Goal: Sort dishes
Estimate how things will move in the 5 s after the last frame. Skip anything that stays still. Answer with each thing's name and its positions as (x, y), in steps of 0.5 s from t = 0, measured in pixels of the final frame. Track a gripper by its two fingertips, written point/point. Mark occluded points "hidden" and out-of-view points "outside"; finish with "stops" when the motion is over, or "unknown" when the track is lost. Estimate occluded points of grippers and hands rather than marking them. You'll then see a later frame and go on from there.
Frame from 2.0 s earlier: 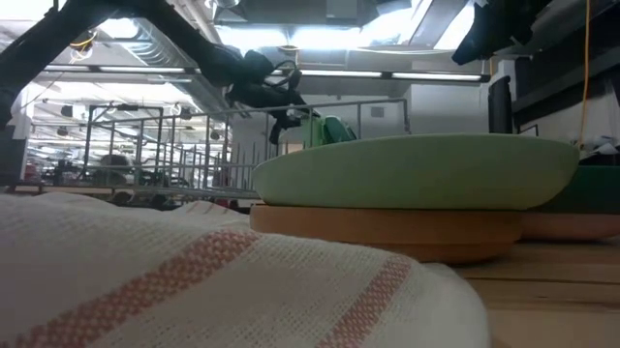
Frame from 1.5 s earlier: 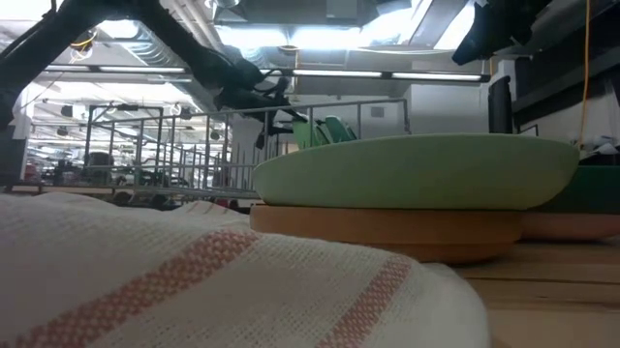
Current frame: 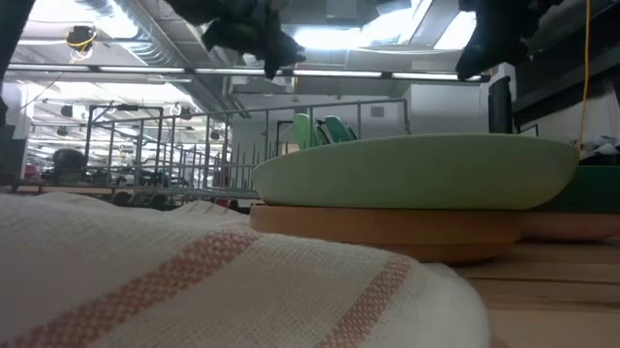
large pale green plate: (417, 171) (417, 171) (417, 171) (417, 171) (417, 171) (415, 171) (411, 171) (387, 170) (362, 168) (361, 156) (355, 149)
large dark green plate: (567, 189) (567, 189) (567, 189) (567, 189) (567, 189) (566, 188) (563, 188) (552, 181) (541, 175) (537, 174) (535, 174)
robot's left gripper: (306, 58)/(306, 48) (343, 32)/(336, 22) (372, 60)/(362, 53) (387, 107)/(375, 100) (399, 109)/(385, 104) (399, 109)/(385, 104) (399, 109)/(385, 104) (398, 109)/(384, 104) (396, 118)/(380, 120) (383, 133)/(371, 136) (370, 161)/(361, 163)
robot's right gripper: (459, 63)/(461, 70) (518, 105)/(527, 109) (558, 145)/(568, 146) (577, 183)/(589, 185) (560, 170)/(572, 172) (587, 174)/(599, 174) (585, 196)/(598, 197) (562, 200)/(574, 204) (551, 196)/(563, 201) (552, 189)/(565, 195) (554, 189)/(566, 195)

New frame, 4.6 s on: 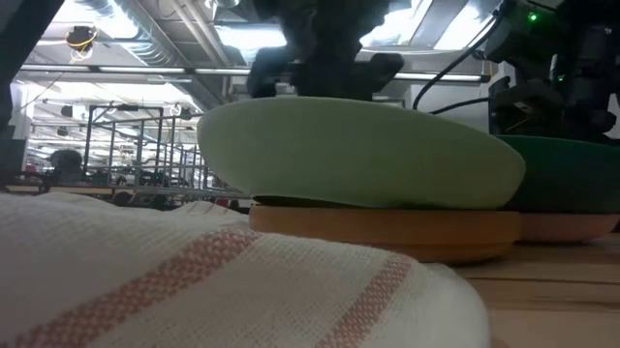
large pale green plate: (360, 154) (349, 144) (320, 120) (277, 102) (246, 101) (239, 125) (240, 145) stops
large dark green plate: (536, 174) (534, 174) (531, 172) (521, 172) (512, 171) (500, 166) (489, 160) stops
white ceramic plate: hidden hidden hidden hidden hidden (538, 132) (518, 107) (504, 67) (504, 37) (511, 28) (504, 8)
robot's left gripper: (370, 141)/(358, 144) (372, 166)/(364, 168) (388, 186)/(387, 186) (404, 182)/(403, 182) (405, 181)/(405, 181) (414, 152)/(414, 152) (424, 131)/(424, 131) (429, 44)/(428, 44) outside outside (399, 44)/(371, 49)
robot's right gripper: (552, 189)/(565, 195) (553, 188)/(566, 195) (530, 181)/(543, 191) (526, 190)/(536, 198) (513, 173)/(515, 175) (536, 160)/(537, 161) (549, 134)/(550, 136) (568, 112)/(569, 113) (591, 73)/(592, 75) (603, 64)/(604, 66) (605, 44)/(606, 46)

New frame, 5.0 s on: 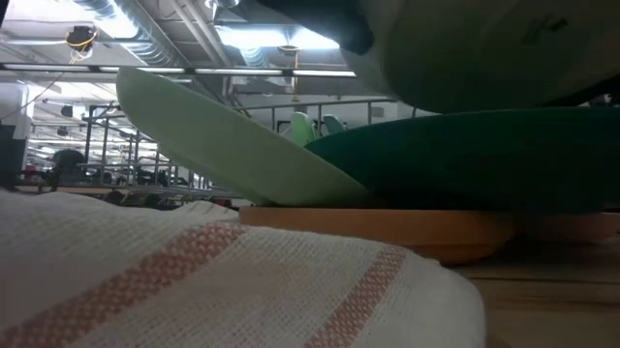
white ceramic plate: (504, 8) (502, 0) (497, 8) (475, 23) (430, 18) (354, 0) (266, 0) (254, 68) (242, 102) (232, 124) (232, 131)
robot's left gripper: (399, 44)/(371, 49) (397, 44)/(391, 48) (390, 39)/(390, 39) (343, 40)/(343, 40) outside outside outside (247, 53)/(247, 53) (250, 99)/(250, 99) (237, 113)/(237, 113) (241, 113)/(241, 113)
robot's right gripper: (605, 44)/(606, 46) outside (599, 54)/(612, 72) (591, 75)/(602, 92) (553, 62)/(561, 76) (515, 41)/(518, 54) (502, 64)/(505, 75) (494, 68)/(497, 78) (490, 73)/(493, 83) (486, 76)/(490, 85) (485, 77)/(488, 86)

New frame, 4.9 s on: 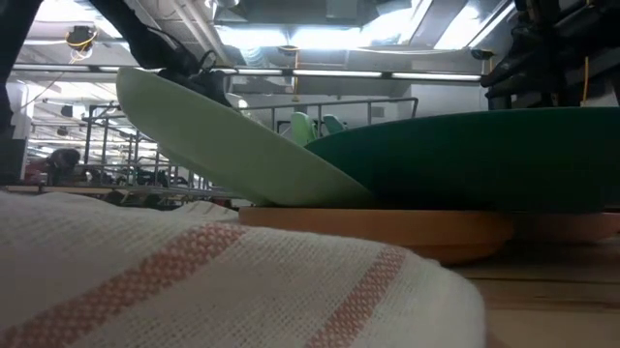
robot's left gripper: (241, 114)/(241, 114) (239, 117)/(239, 117) (235, 124)/(235, 124) (236, 130)/(236, 130) (236, 137)/(237, 136) (230, 141)/(235, 138) (226, 139)/(231, 135) (228, 111)/(232, 107) (267, 67)/(267, 59) outside outside
robot's right gripper: (485, 77)/(488, 86) (484, 77)/(488, 86) (485, 78)/(488, 86) (482, 86)/(486, 94) (479, 98)/(483, 106) (479, 99)/(483, 107) (479, 99)/(484, 107) (480, 99)/(484, 107) (490, 95)/(493, 104) (503, 88)/(504, 98) (544, 62)/(541, 75)

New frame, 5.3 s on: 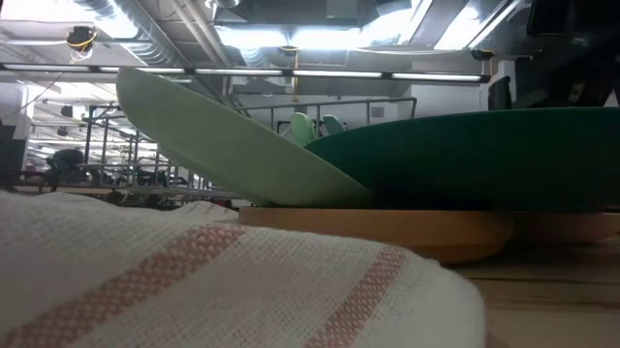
large pale green plate: (240, 145) (240, 145) (240, 145) (243, 147) (262, 161) (244, 148) (310, 167) (360, 182) (376, 188) stops
large dark green plate: (489, 160) (489, 160) (489, 160) (491, 161) (500, 163) (494, 135) (485, 78) (450, 26) (365, 0) (294, 14) (277, 47)
robot's left gripper: outside (489, 35)/(492, 1) (440, 114)/(434, 119) (416, 174)/(406, 192) (414, 185)/(410, 191) (446, 148)/(445, 148) outside outside outside outside (282, 13)/(282, 13)
robot's right gripper: (551, 54)/(547, 68) (547, 106)/(544, 116) (527, 135)/(525, 145) (514, 117)/(512, 128) (509, 109)/(507, 122) (502, 56)/(498, 71) outside outside (488, 5)/(488, 12) (494, 39)/(495, 44) (496, 46)/(497, 51)

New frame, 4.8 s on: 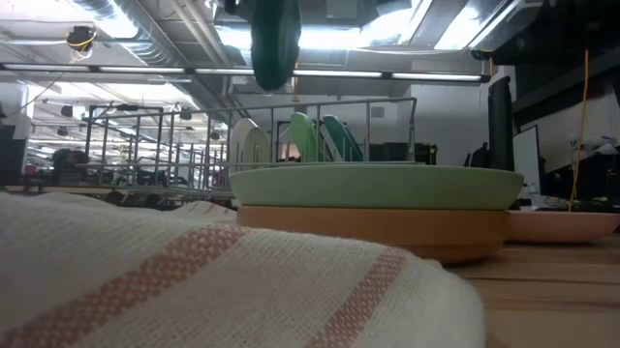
large dark green plate: (276, 35) (279, 65) (282, 95) (285, 125) (286, 124) (288, 121) (286, 122) (287, 120) (287, 120) (283, 126) (279, 133)
robot's left gripper: outside (286, 47)/(286, 47) (290, 77)/(290, 77) (291, 83)/(291, 83) (293, 82)/(293, 82) (295, 77)/(295, 77) (292, 81)/(292, 81) (293, 80)/(293, 80) (293, 81)/(293, 81) (289, 88)/(289, 88) (283, 99)/(284, 98)

